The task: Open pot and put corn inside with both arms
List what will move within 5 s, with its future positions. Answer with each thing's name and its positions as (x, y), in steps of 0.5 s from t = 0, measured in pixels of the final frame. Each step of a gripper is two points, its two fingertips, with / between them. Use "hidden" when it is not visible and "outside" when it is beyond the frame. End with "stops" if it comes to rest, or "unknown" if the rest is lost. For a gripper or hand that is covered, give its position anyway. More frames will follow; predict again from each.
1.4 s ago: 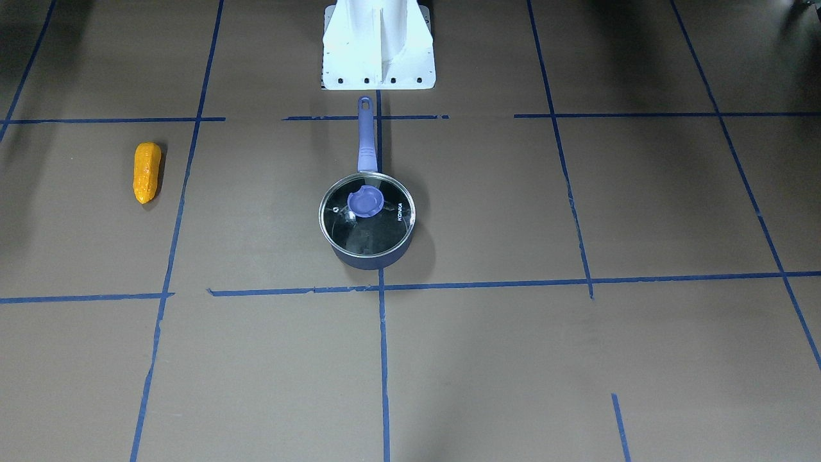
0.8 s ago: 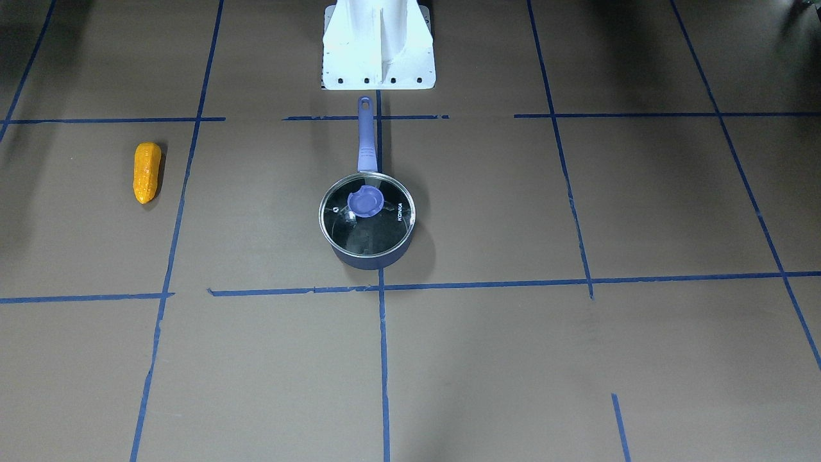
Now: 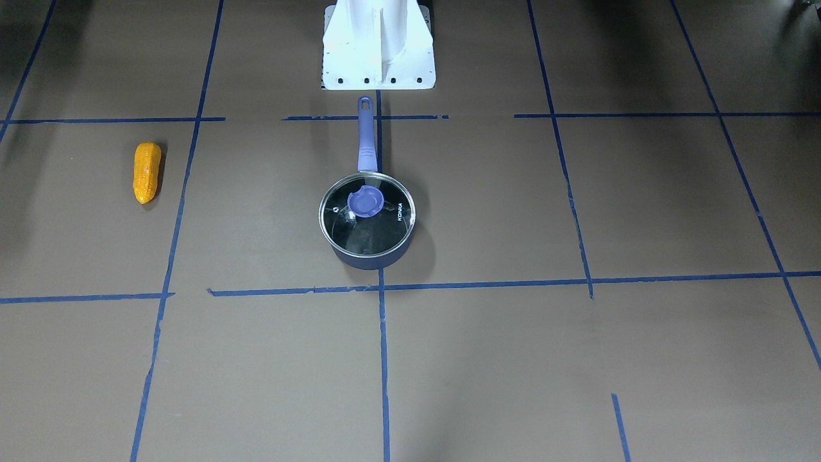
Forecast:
robot's left gripper: outside (817, 126)/(767, 119) (690, 117)/(642, 106) (570, 109)/(516, 103) (463, 142)/(408, 142) (404, 171)/(350, 173) (390, 191)/(338, 195) (391, 194)/(339, 198) (390, 204)/(340, 208) (389, 204)/(341, 207) (382, 206)/(348, 208)

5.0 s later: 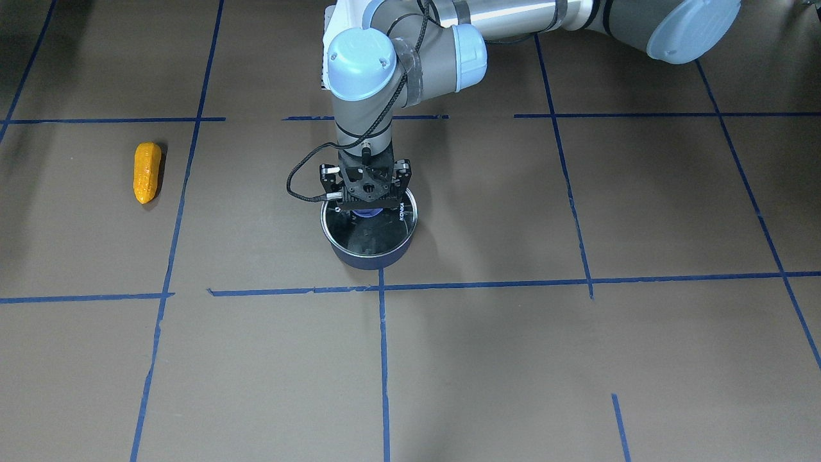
glass lid with blue knob: (369, 213) (410, 206) (451, 198) (483, 194) (488, 200) (494, 206) (498, 211) (501, 213) stops
robot's left gripper: (382, 206)/(348, 208) (385, 188)/(348, 191) (432, 189)/(395, 192) (504, 181)/(469, 182) (500, 189)/(467, 191) (505, 200)/(474, 201) (515, 201)/(485, 202) (519, 203)/(489, 205) (521, 205)/(491, 208) (526, 203)/(486, 206) (526, 193)/(482, 196)
robot's right gripper: outside outside outside outside outside outside outside (64, 197)/(18, 199) (88, 198)/(43, 200) (100, 198)/(54, 200) (133, 197)/(88, 198)

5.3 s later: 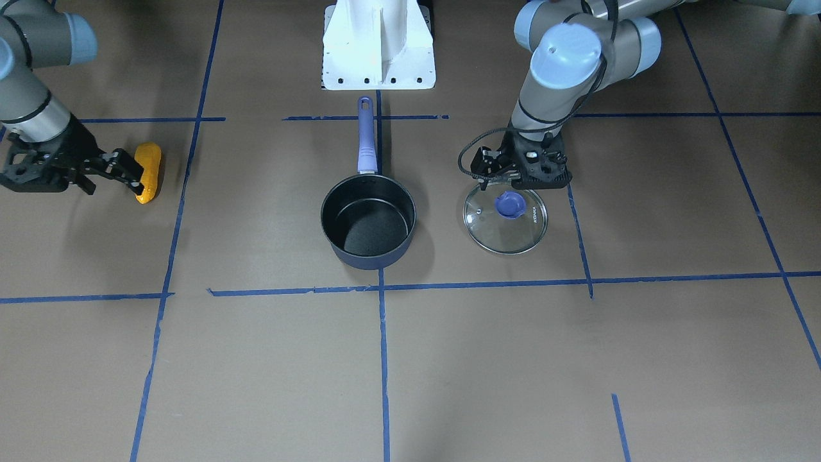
yellow corn cob: (148, 172) (148, 172) (148, 172) (155, 173) (170, 175) (245, 182) (291, 192) (336, 202) (355, 210) (366, 218) (373, 223)
robot's left gripper: (527, 182)/(482, 184) (532, 165)/(486, 165) (541, 161)/(494, 161) (574, 144)/(526, 148) (615, 139)/(566, 144) (680, 151)/(627, 151) (742, 172)/(686, 168) (775, 176)/(718, 171) (799, 195)/(745, 188) outside/(793, 184) outside
robot's right gripper: (150, 191)/(106, 191) (163, 174)/(121, 174) (161, 170)/(132, 171) (160, 168)/(142, 169) (180, 173)/(162, 175) (255, 175)/(235, 177) (339, 186)/(318, 186) (357, 192)/(337, 192) (381, 190)/(343, 190) (389, 187)/(338, 187) (350, 197)/(297, 198)

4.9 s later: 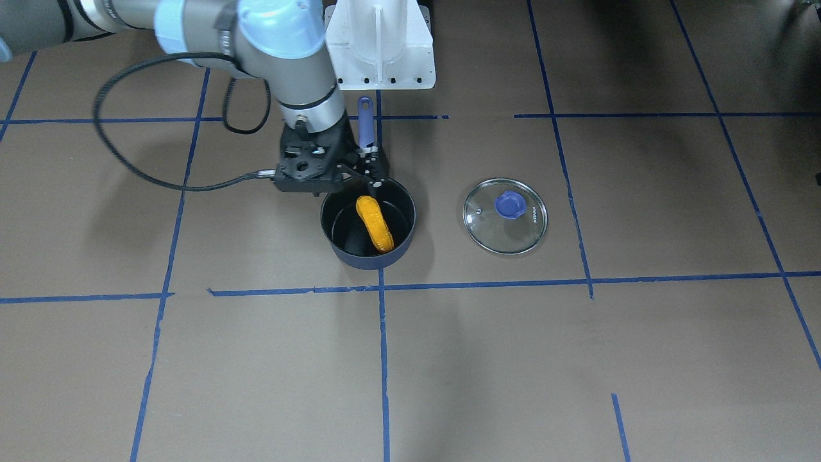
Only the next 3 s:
robot's left gripper: outside/(818, 181) outside outside stops
robot's right gripper: (373, 192)/(320, 193) (255, 214)/(199, 220) (84, 230)/(23, 241) outside outside outside outside

